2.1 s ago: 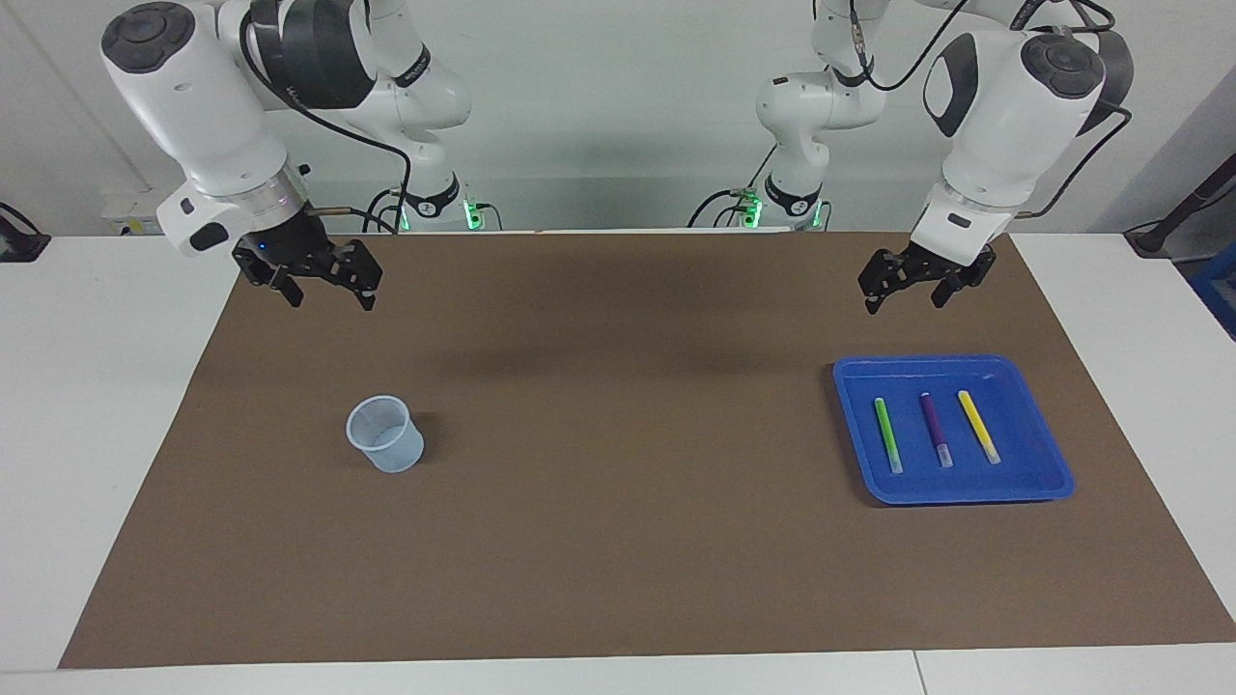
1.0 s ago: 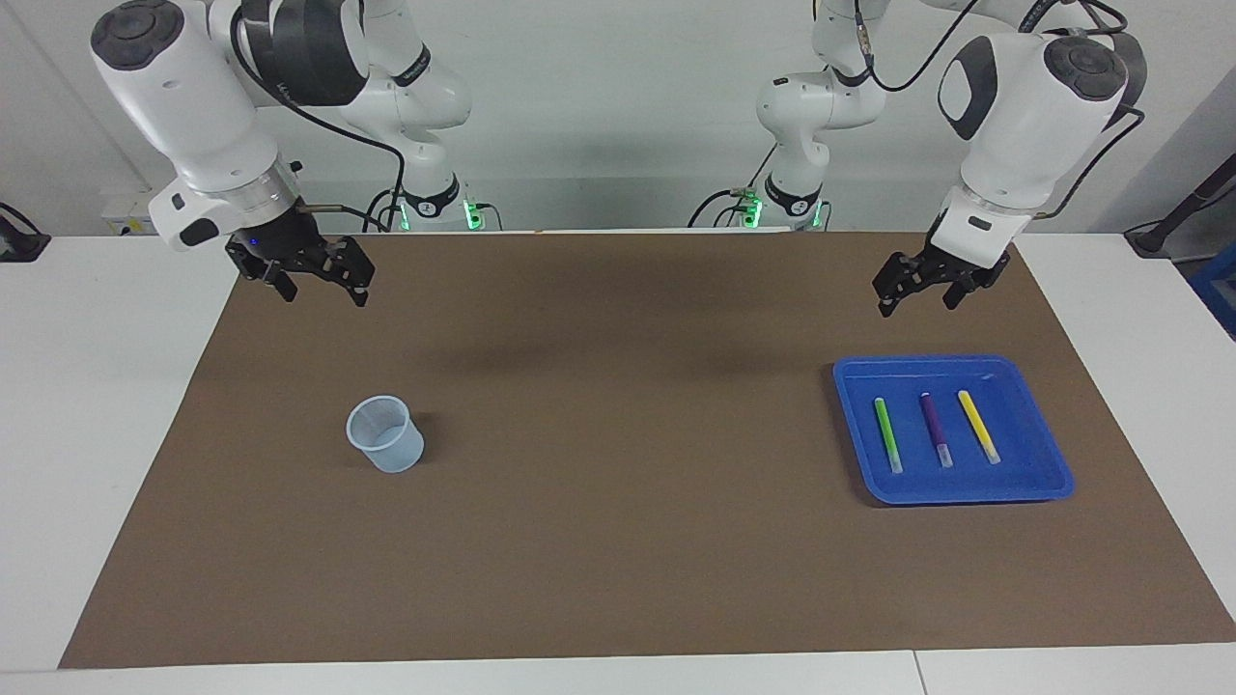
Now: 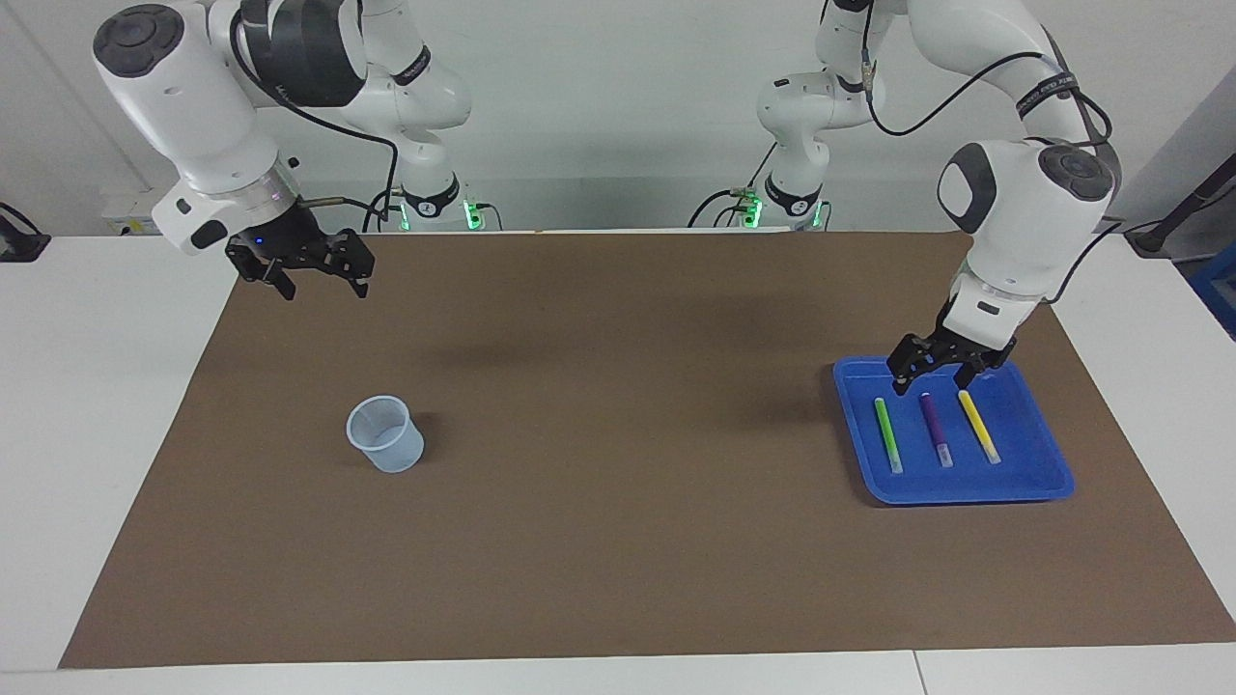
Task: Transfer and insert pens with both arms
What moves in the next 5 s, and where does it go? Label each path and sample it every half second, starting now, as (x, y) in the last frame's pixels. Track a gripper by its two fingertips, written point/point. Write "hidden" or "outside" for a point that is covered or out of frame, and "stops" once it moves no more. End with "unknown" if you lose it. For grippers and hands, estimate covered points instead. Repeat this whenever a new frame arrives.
green pen: (888, 434) (888, 434) (888, 434) (888, 434) (888, 434) (889, 435) (890, 437) (904, 437) (901, 434) (868, 429) (796, 416)
robot's left gripper: (902, 392)/(958, 386) (901, 435)/(954, 429) (880, 444)/(930, 438) (868, 439)/(917, 435) (866, 440)/(910, 436) (874, 441)/(904, 439) (886, 443)/(894, 442) (903, 443)/(912, 442) (896, 438)/(904, 435) (868, 437)/(871, 430) (802, 426)/(801, 417)
robot's right gripper: (294, 293)/(361, 291) (301, 287)/(369, 284) (314, 281)/(382, 277) (317, 281)/(383, 276) (315, 282)/(382, 278) (317, 288)/(383, 283) (317, 288)/(384, 283) (319, 288)/(385, 281) (317, 288)/(383, 281) (332, 292)/(396, 281) (397, 312)/(450, 293)

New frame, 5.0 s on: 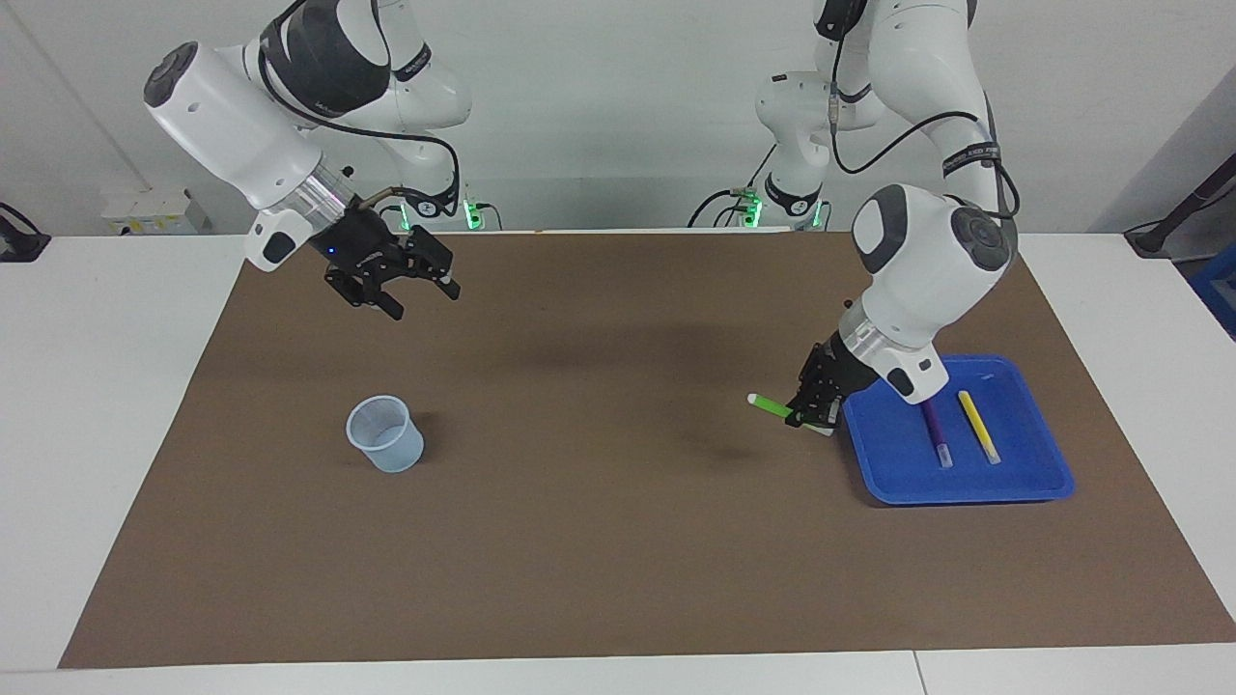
green pen: (790, 415) (705, 391) (638, 378) (574, 361) (552, 353) (552, 353) (548, 355) (542, 359) (496, 370) (382, 388) (348, 397)
robot's left gripper: (793, 424)/(793, 416) (708, 400)/(707, 391) (639, 389)/(638, 379) (576, 370)/(574, 361) (554, 361)/(552, 353) (553, 362)/(551, 354) (551, 364)/(548, 356) (552, 369)/(545, 346) (609, 390)/(592, 344) (727, 426)/(713, 378) (807, 427)/(804, 382)
robot's right gripper: (402, 313)/(454, 294) (465, 329)/(509, 309) (509, 356)/(555, 338) (524, 354)/(563, 338) (522, 354)/(550, 343) (519, 349)/(537, 342) (520, 345)/(532, 340) (519, 346)/(530, 341) (470, 357)/(481, 352) (357, 370)/(370, 366) (326, 384)/(339, 381)

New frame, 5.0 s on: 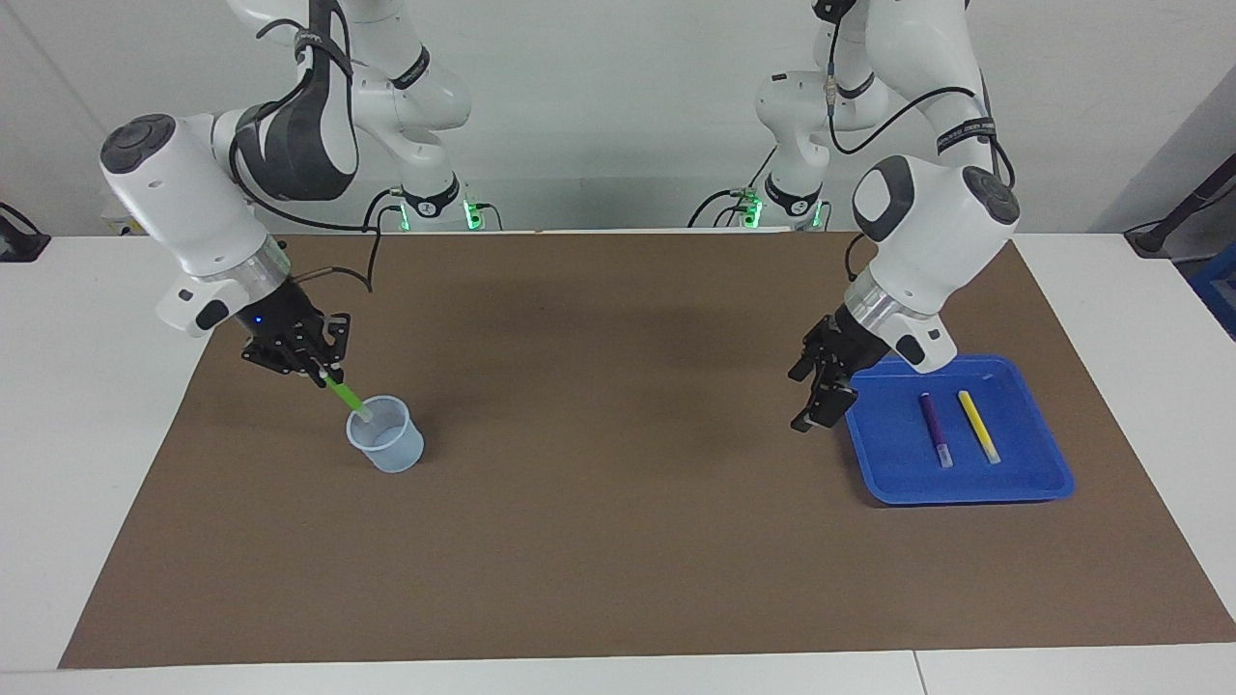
green pen: (348, 396) (360, 429) (371, 440) stops
robot's left gripper: (803, 427)/(800, 382) (879, 417)/(883, 376) (895, 418)/(898, 376) (922, 414)/(947, 383) (917, 392)/(971, 384) (923, 362)/(981, 359) (914, 342)/(977, 341) (899, 346)/(958, 345) (894, 331)/(953, 329) (901, 328)/(960, 326) (921, 333)/(983, 334)
robot's right gripper: (326, 383)/(339, 380) (335, 415)/(347, 411) (315, 418)/(365, 407) (290, 362)/(354, 346) (273, 294)/(341, 279) stops

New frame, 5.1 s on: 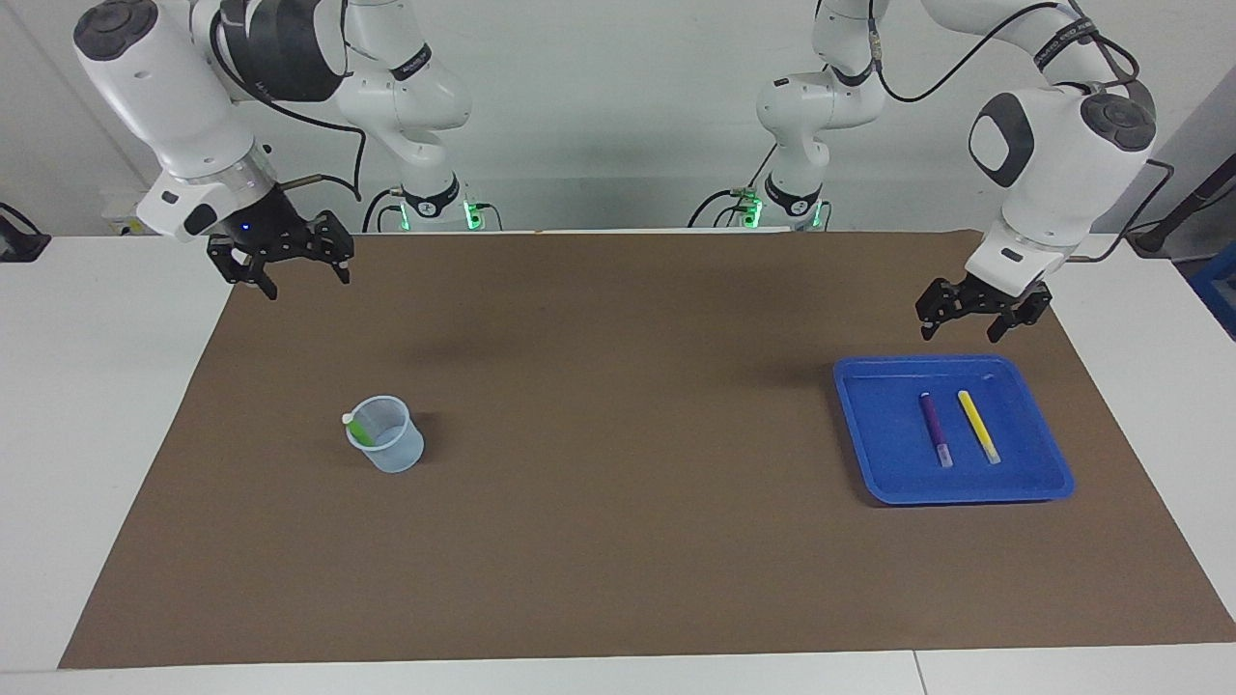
purple pen: (937, 429) (937, 429) (937, 429) (937, 429) (937, 429) (934, 429) (936, 425) (917, 427) (869, 428) (783, 412) (677, 388)
robot's left gripper: (928, 336)/(990, 338) (921, 379)/(979, 380) (909, 415)/(963, 416) (915, 434)/(966, 435) (911, 439)/(957, 440) (925, 442)/(942, 443) (931, 439)/(941, 439) (924, 441)/(931, 439) (881, 447)/(884, 441) (799, 427)/(799, 418) (686, 401)/(685, 392)
robot's right gripper: (277, 293)/(343, 279) (277, 293)/(343, 279) (263, 291)/(332, 278) (251, 289)/(322, 278) (255, 289)/(326, 278) (257, 288)/(327, 277) (255, 288)/(326, 277) (256, 288)/(326, 278) (260, 289)/(329, 278) (297, 292)/(359, 274) (366, 306)/(418, 278)

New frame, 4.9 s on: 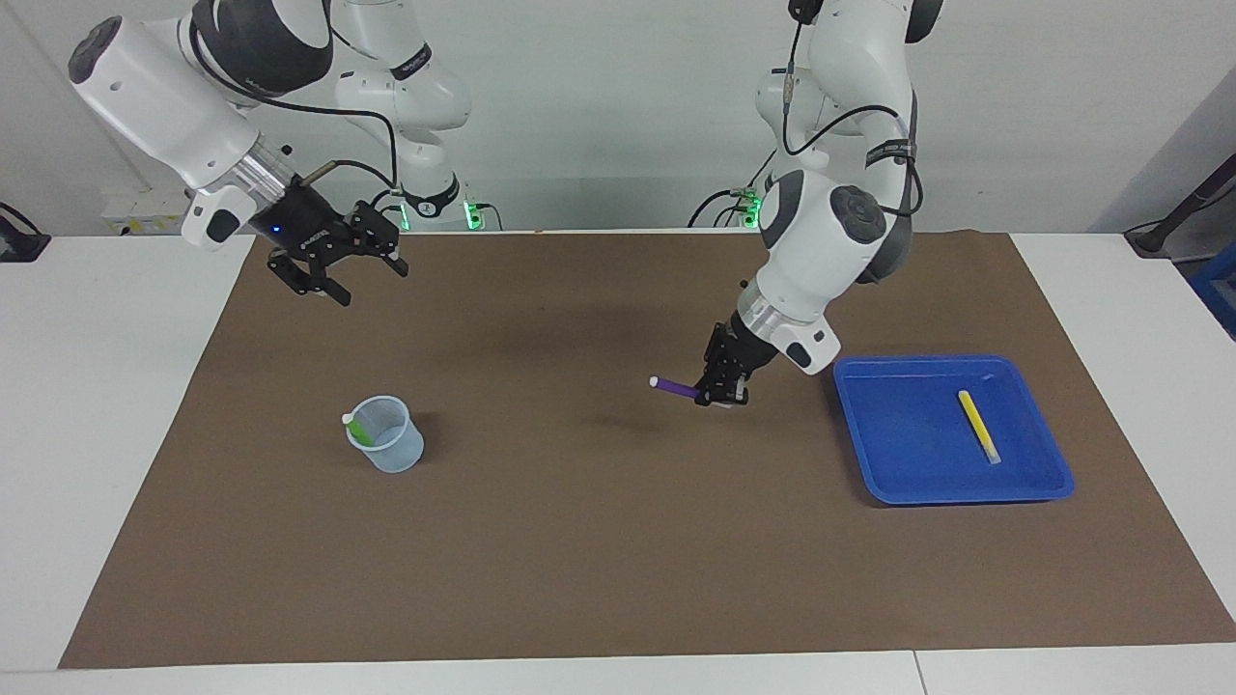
purple pen: (691, 392) (611, 370) (563, 357) (532, 349) (512, 344) (512, 347) (513, 350) (512, 352) (496, 355) (430, 366) (386, 386)
robot's left gripper: (700, 404)/(699, 395) (620, 383)/(618, 374) (552, 362)/(550, 354) (522, 354)/(519, 347) (520, 356)/(518, 349) (521, 358)/(518, 352) (522, 364)/(519, 357) (522, 365)/(519, 359) (528, 366)/(518, 345) (612, 394)/(596, 368) (742, 436)/(707, 401)
robot's right gripper: (352, 300)/(405, 273) (428, 336)/(476, 307) (436, 360)/(483, 328) (447, 357)/(491, 323) (467, 353)/(496, 331) (474, 350)/(496, 334) (490, 343)/(499, 336) (490, 345)/(499, 338) (479, 348)/(488, 341) (409, 357)/(420, 352) (339, 371)/(351, 367)

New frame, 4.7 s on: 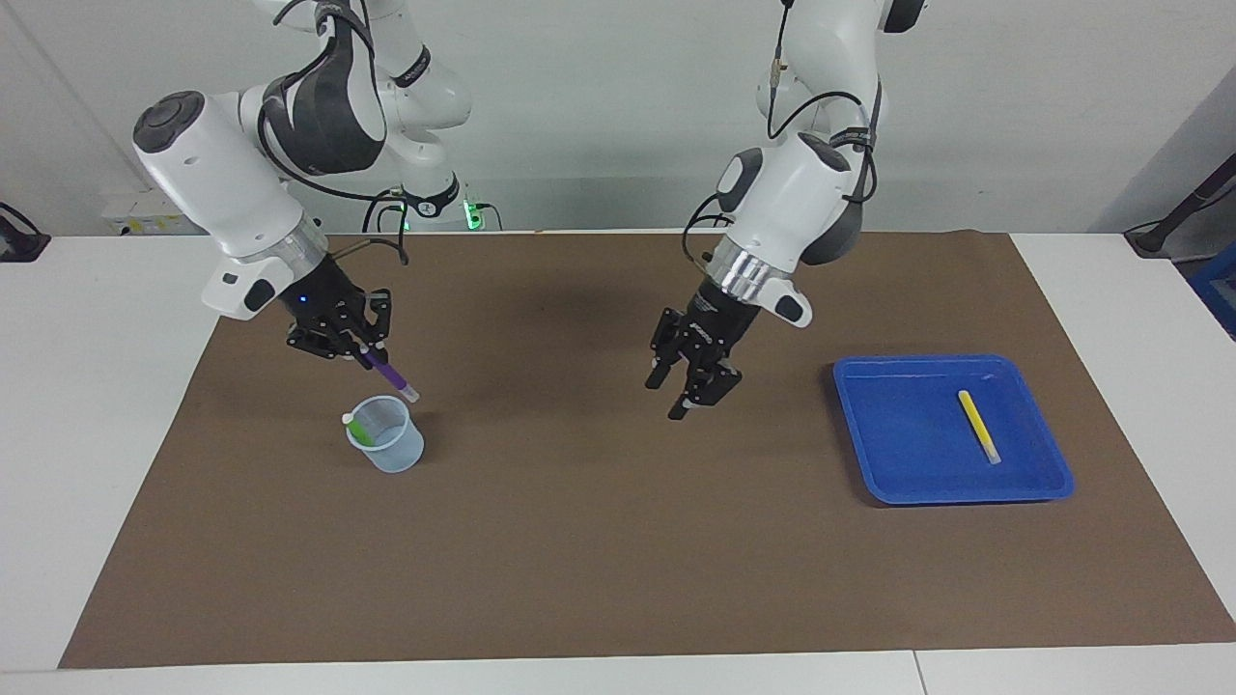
purple pen: (388, 373) (385, 396) (382, 419) (386, 431) stops
robot's left gripper: (673, 417)/(650, 389) (772, 443)/(724, 399) (816, 453)/(770, 409) (903, 453)/(867, 410) (935, 445)/(916, 408) (936, 419)/(965, 395) (950, 412)/(1000, 405) (938, 419)/(991, 422) (957, 418)/(1009, 422) (953, 420)/(1001, 424) (965, 425)/(978, 426)
robot's right gripper: (372, 363)/(384, 359) (343, 381)/(355, 377) (347, 412)/(359, 408) (324, 412)/(368, 399) (269, 331)/(320, 318) (266, 307)/(324, 292) stops

